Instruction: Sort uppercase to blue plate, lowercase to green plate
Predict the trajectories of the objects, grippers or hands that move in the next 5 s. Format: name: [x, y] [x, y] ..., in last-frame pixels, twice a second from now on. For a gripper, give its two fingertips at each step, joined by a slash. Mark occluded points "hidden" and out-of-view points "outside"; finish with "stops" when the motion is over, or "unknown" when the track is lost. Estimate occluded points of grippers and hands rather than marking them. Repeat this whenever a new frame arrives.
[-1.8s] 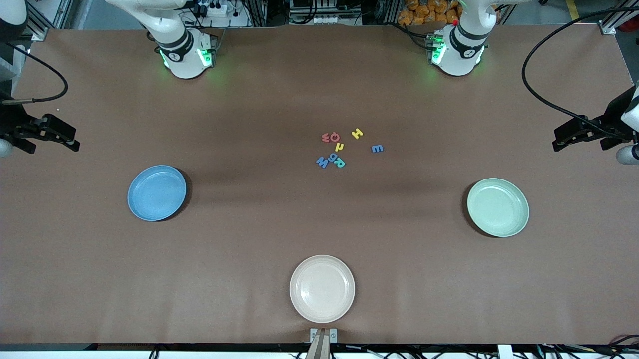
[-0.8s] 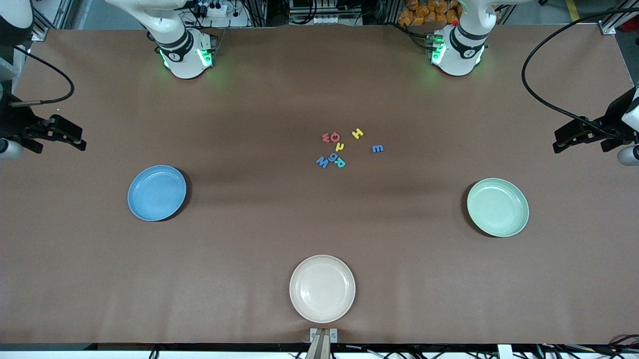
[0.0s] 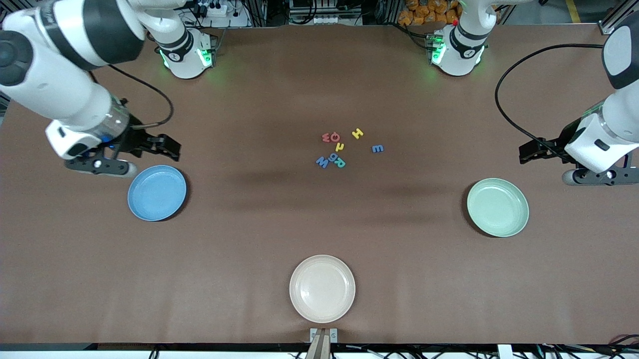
robot's right gripper: [142, 155]/[176, 158] [213, 149]/[243, 157] [262, 155]/[288, 166] [283, 164]/[306, 178] [292, 166]/[312, 180] [301, 159]/[319, 175] [307, 155]/[324, 170] [311, 156]/[324, 167] [314, 155]/[327, 166] stops

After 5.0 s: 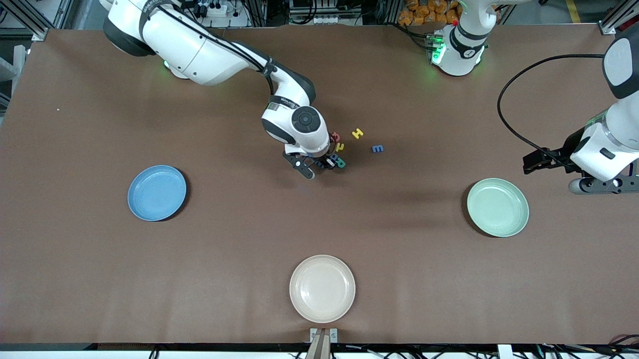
blue letter M: [323, 162] [322, 164] [318, 170] [307, 180] [293, 188] [270, 197] [235, 202] [204, 201] [178, 199] [172, 193] [174, 191]
robot's left gripper: [526, 171]/[564, 170] [526, 172]/[564, 170] [526, 172]/[564, 171] [515, 180]/[552, 179] [489, 178]/[525, 178] [449, 173]/[482, 173] [432, 166]/[465, 167] [421, 163]/[452, 165] [415, 151]/[444, 152] [400, 151]/[428, 150] [381, 148]/[407, 145]
robot's right gripper: [318, 158]/[326, 165] [317, 160]/[325, 167] [309, 167]/[317, 174] [298, 175]/[306, 181] [280, 182]/[289, 187] [257, 190]/[267, 194] [218, 199]/[229, 201] [187, 202]/[198, 203] [161, 200]/[172, 199] [161, 194]/[172, 192] [165, 191]/[175, 189]

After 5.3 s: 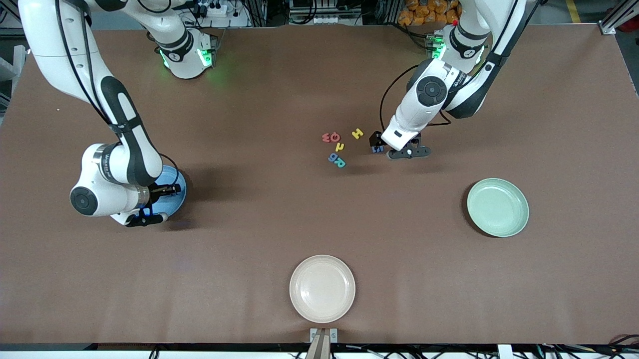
small blue lowercase m: [377, 149] [377, 149] hidden hidden hidden hidden hidden hidden hidden hidden [466, 181]
robot's left gripper: [376, 148]/[401, 146] [374, 148]/[399, 146] [371, 150]/[393, 148] [367, 150]/[388, 147] [367, 150]/[388, 148] [367, 151]/[387, 148] [368, 151]/[387, 149] [372, 152]/[382, 150] [378, 162]/[389, 161] [400, 170]/[412, 167] [452, 185]/[465, 183]
robot's right gripper: [166, 190]/[178, 188] [166, 187]/[181, 185] [168, 185]/[184, 184] [194, 174]/[211, 176] [218, 159]/[236, 163] [255, 144]/[272, 151] [286, 133]/[300, 143] [307, 123]/[319, 134] [317, 123]/[327, 135] [322, 126]/[332, 138] [322, 127]/[331, 139]

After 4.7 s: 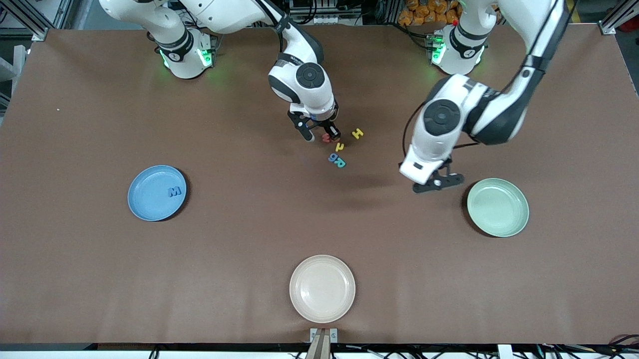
small blue lowercase m: hidden [469, 181] [498, 191] [505, 199] [503, 206] stops
robot's left gripper: [415, 175]/[427, 172] [473, 188]/[487, 187] [508, 194]/[520, 195] [502, 203]/[513, 204] [499, 206]/[525, 206] [504, 213]/[532, 214] [510, 214]/[540, 215] [505, 210]/[537, 213] [496, 210]/[529, 213] stops
robot's right gripper: [323, 126]/[333, 138] [322, 128]/[331, 141] [325, 130]/[333, 144] [326, 130]/[334, 144] [332, 130]/[339, 143] [334, 132]/[339, 142] [334, 133]/[339, 141] [334, 133]/[339, 141] [334, 133]/[339, 141] [332, 134]/[337, 142] [328, 134]/[335, 142]

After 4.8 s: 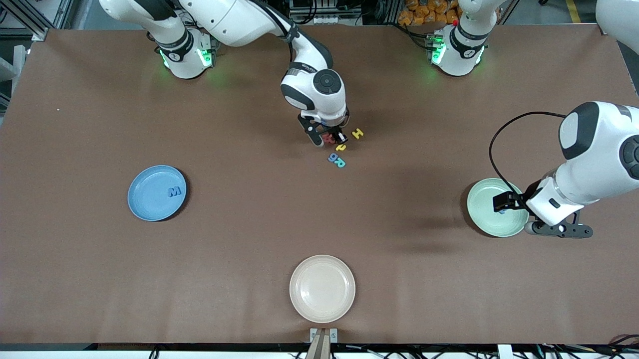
red letter Q: [335, 138] [326, 145] [312, 153] [274, 171] [229, 187] [188, 194] [163, 188] [154, 183] stops
robot's left gripper: [496, 209]/[529, 212] [484, 207]/[517, 209] [447, 200]/[478, 200] [414, 194]/[444, 188] [407, 189]/[436, 184] [396, 176]/[426, 172] [376, 160]/[405, 158] [355, 143]/[383, 151] [343, 142]/[368, 152] [340, 138]/[364, 149] [335, 134]/[358, 144]
robot's right gripper: [331, 133]/[337, 142] [323, 138]/[330, 146] [299, 149]/[308, 155] [253, 168]/[263, 172] [208, 185]/[220, 188] [166, 195]/[179, 195] [135, 191]/[148, 189] [143, 180]/[155, 177] [146, 178]/[158, 176] [141, 179]/[162, 175] [139, 183]/[163, 179]

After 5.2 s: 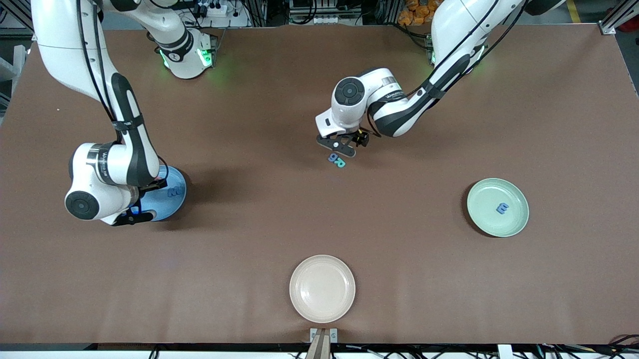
robot's left gripper: [333, 134]/[356, 143] [336, 137]/[358, 147] [335, 137]/[357, 147] [333, 137]/[353, 146] [333, 138]/[352, 147] [333, 139]/[351, 147] [336, 140]/[350, 147] [340, 144]/[346, 147] [340, 145]/[346, 148] [352, 159]/[358, 161] [398, 184]/[406, 186]
robot's right gripper: [137, 185]/[162, 182] [137, 186]/[164, 186] [139, 185]/[167, 186] [141, 185]/[169, 186] [140, 186]/[168, 186] [140, 186]/[168, 187] [139, 187]/[168, 187] [138, 188]/[167, 188] [138, 188]/[167, 188] [137, 188]/[167, 188] [148, 175]/[179, 176]

